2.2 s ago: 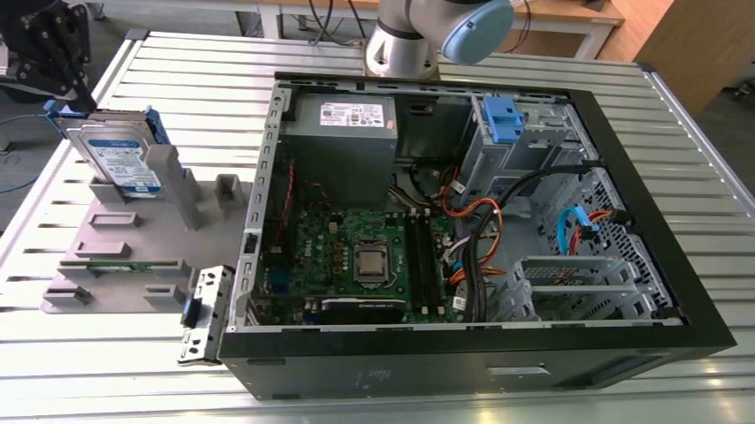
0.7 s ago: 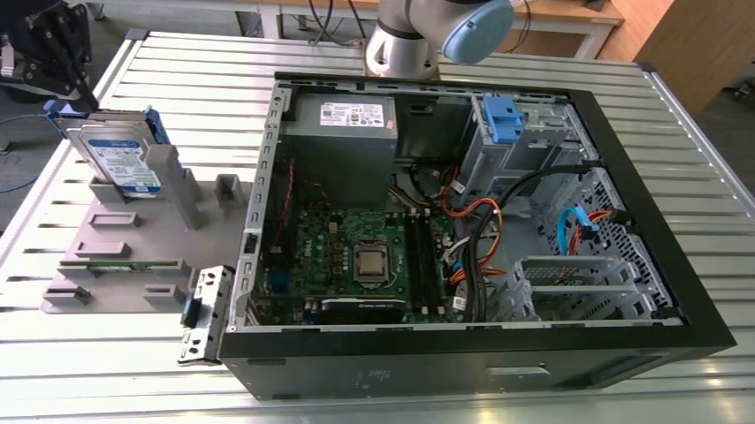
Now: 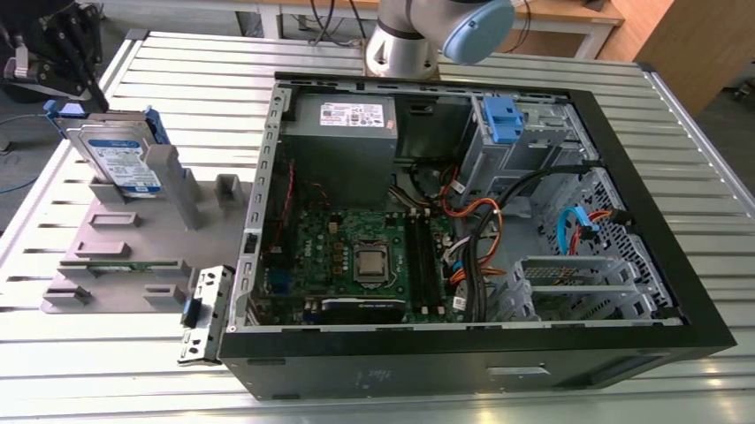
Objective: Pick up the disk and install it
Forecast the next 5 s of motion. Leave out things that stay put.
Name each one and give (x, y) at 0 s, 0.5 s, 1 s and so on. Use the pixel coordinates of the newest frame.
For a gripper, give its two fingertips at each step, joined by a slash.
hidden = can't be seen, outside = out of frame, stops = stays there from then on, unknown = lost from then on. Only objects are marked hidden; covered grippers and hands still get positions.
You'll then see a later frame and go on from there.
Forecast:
gripper: (100, 112)/(100, 112) (104, 113)/(104, 113) (104, 113)/(104, 113) (104, 113)/(104, 113) (105, 111)/(103, 115) (109, 104)/(99, 121) (111, 98)/(95, 125) stops

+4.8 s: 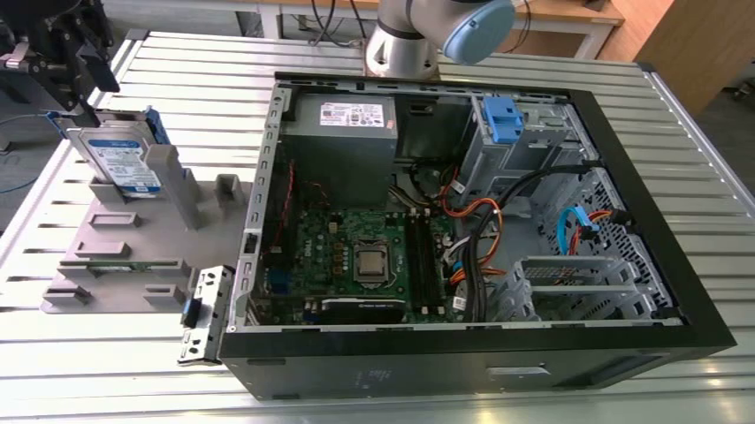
gripper: (112, 94)/(93, 127) (112, 95)/(94, 127) (112, 96)/(94, 128) (113, 99)/(94, 131) (115, 104)/(97, 137) (118, 110)/(100, 142) (119, 113)/(102, 145) stops

